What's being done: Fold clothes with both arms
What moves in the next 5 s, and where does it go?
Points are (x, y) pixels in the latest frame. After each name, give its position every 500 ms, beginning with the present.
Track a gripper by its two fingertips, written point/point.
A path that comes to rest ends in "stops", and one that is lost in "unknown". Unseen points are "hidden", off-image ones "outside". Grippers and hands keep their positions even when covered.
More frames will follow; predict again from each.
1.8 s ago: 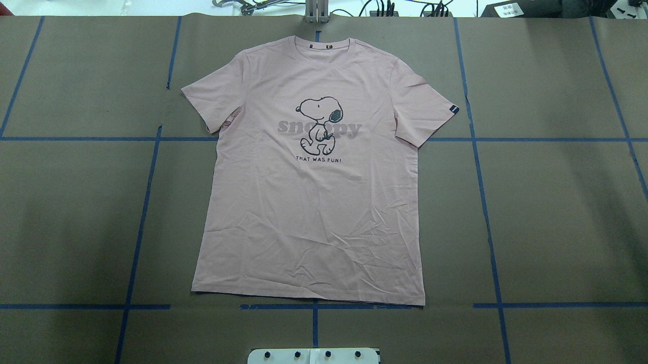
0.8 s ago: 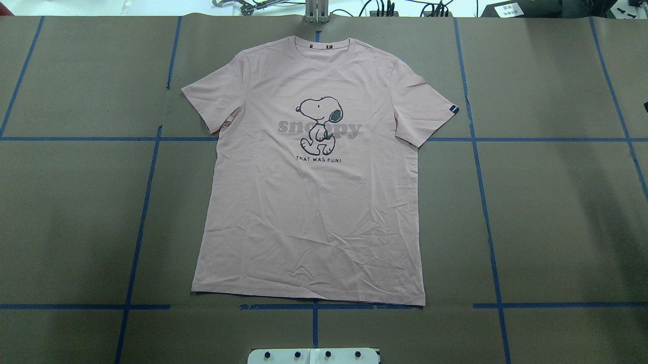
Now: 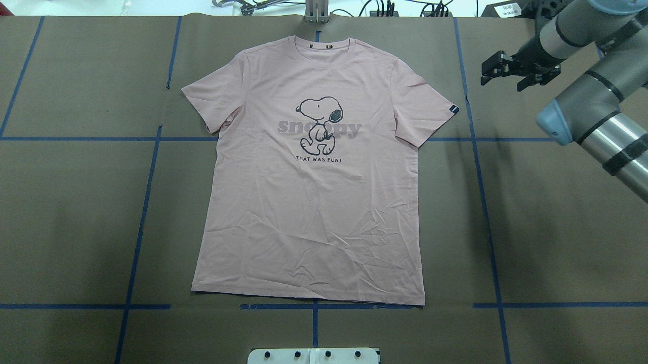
robot's left gripper: outside outside outside outside outside outside outside outside outside (25, 89)/(52, 97) (121, 86)/(149, 93)
robot's right gripper: (483, 83)/(516, 88) (455, 81)/(487, 89) (450, 99)/(477, 107) (447, 109)/(467, 115) (451, 111)/(453, 112) (438, 103)/(439, 103) (392, 97)/(392, 97) (377, 100)/(380, 101) (374, 82)/(400, 92) (428, 81)/(459, 97) (459, 95)/(491, 112)

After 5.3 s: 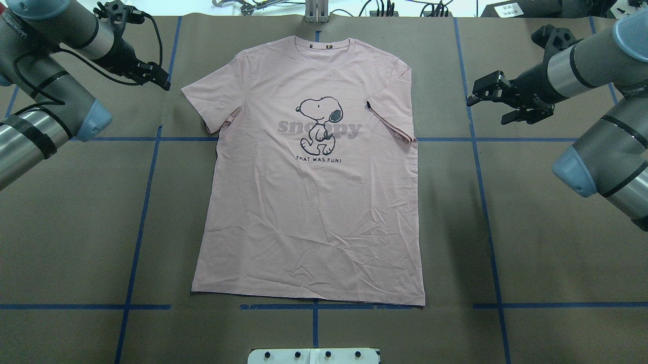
robot's left gripper: (142, 81)/(168, 87) (160, 81)/(179, 86) (170, 82)/(188, 87) (175, 87)/(190, 91) (185, 91)/(188, 92) (196, 85)/(196, 85) (223, 87)/(224, 87) (262, 92)/(262, 92) (269, 82)/(269, 82) (264, 77)/(264, 77) (255, 76)/(277, 71)

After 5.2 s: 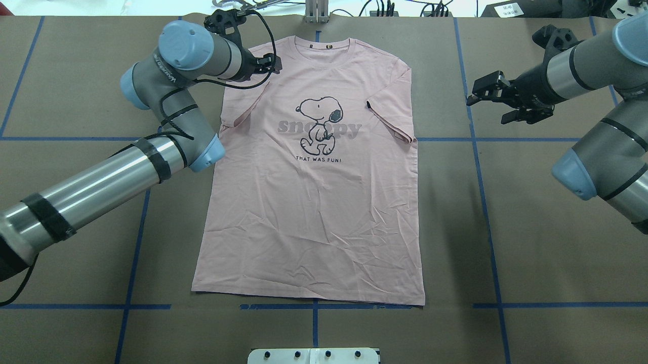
robot's left gripper: (249, 77)/(277, 71) (224, 104)/(251, 98) (216, 113)/(243, 107) (215, 113)/(242, 107) (215, 113)/(242, 108) (215, 114)/(242, 108) (214, 115)/(242, 108) (198, 183)/(226, 171) (185, 248)/(212, 237) (177, 271)/(206, 260) (183, 289)/(209, 280)
robot's right gripper: (461, 107)/(492, 125) (409, 170)/(440, 191) (397, 260)/(428, 283) (405, 298)/(433, 319) (410, 301)/(434, 319) (420, 305)/(425, 309) (421, 300)/(421, 300) stops

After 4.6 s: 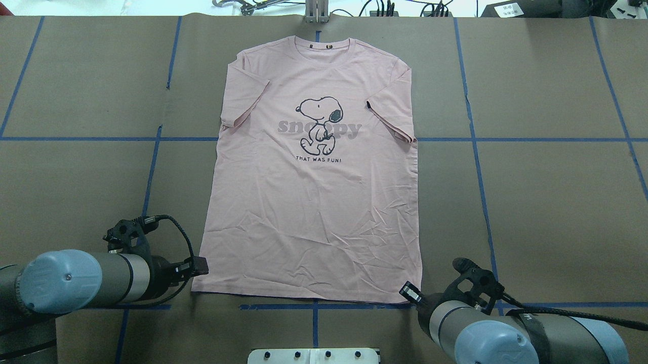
pink Snoopy T-shirt: (315, 173) (315, 173) (315, 173) (315, 173) (316, 173) (319, 180) (318, 180) (318, 170) (316, 143) (315, 133) (315, 129)
robot's left gripper: (178, 277)/(207, 266) (183, 290)/(208, 281) (186, 291)/(206, 284) (199, 288)/(199, 288) (209, 286)/(210, 285) (210, 298)/(210, 298) (206, 313)/(206, 313) (220, 223)/(220, 223) (209, 140)/(210, 140) (208, 100)/(209, 100) (213, 83)/(213, 83)
robot's right gripper: (417, 298)/(417, 298) (417, 298)/(417, 298) (417, 297)/(417, 297) (418, 297)/(418, 297) (420, 296)/(420, 296) (433, 305)/(433, 305) (445, 305)/(445, 305) (417, 218)/(417, 218) (419, 131)/(419, 131) (418, 95)/(418, 95) (412, 87)/(412, 87)

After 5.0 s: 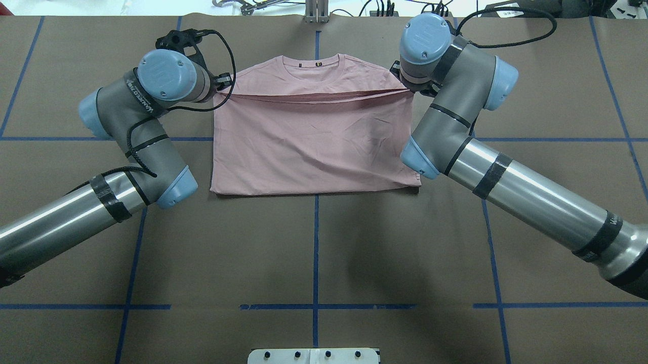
pink Snoopy T-shirt: (315, 128) (312, 124) (312, 124) (312, 124) (312, 124) (312, 124) (312, 124) (312, 124) (312, 124) (312, 124) (325, 147)
robot's left gripper: (212, 82)/(213, 82) (209, 79)/(209, 79) (207, 84)/(220, 80) (216, 96)/(239, 90) stops
robot's right gripper: (411, 87)/(411, 87) (408, 81)/(408, 81) (395, 96)/(407, 102) (410, 84)/(441, 98) (413, 72)/(448, 87) (416, 99)/(450, 117) (396, 142)/(425, 163) (399, 155)/(424, 173) (401, 164)/(422, 178) (410, 172)/(413, 174) (417, 179)/(417, 179)

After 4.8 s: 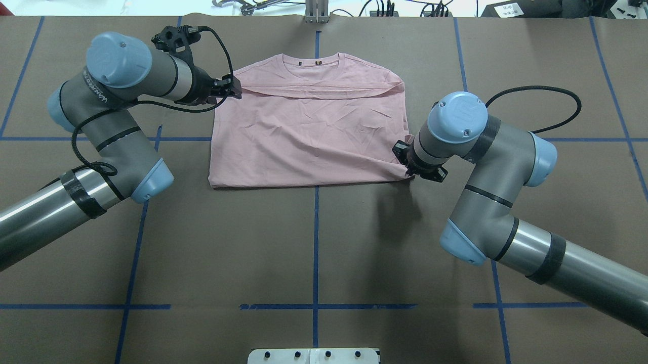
pink Snoopy T-shirt: (312, 124) (339, 171) (367, 218) (372, 232) stops
robot's left gripper: (218, 100)/(241, 95) (220, 98)/(243, 92) (225, 96)/(248, 89) (219, 119)/(243, 112) (230, 166)/(256, 158) (235, 194)/(262, 185) (236, 214)/(262, 206) (236, 227)/(262, 219) (235, 227)/(258, 220) (237, 228)/(256, 222) (248, 225)/(250, 225)
robot's right gripper: (411, 172)/(412, 172) (429, 213)/(430, 214) (436, 322)/(437, 322) (425, 318)/(453, 335) (440, 236)/(478, 265) (453, 204)/(489, 234) (461, 184)/(498, 211) (459, 175)/(495, 201) stops

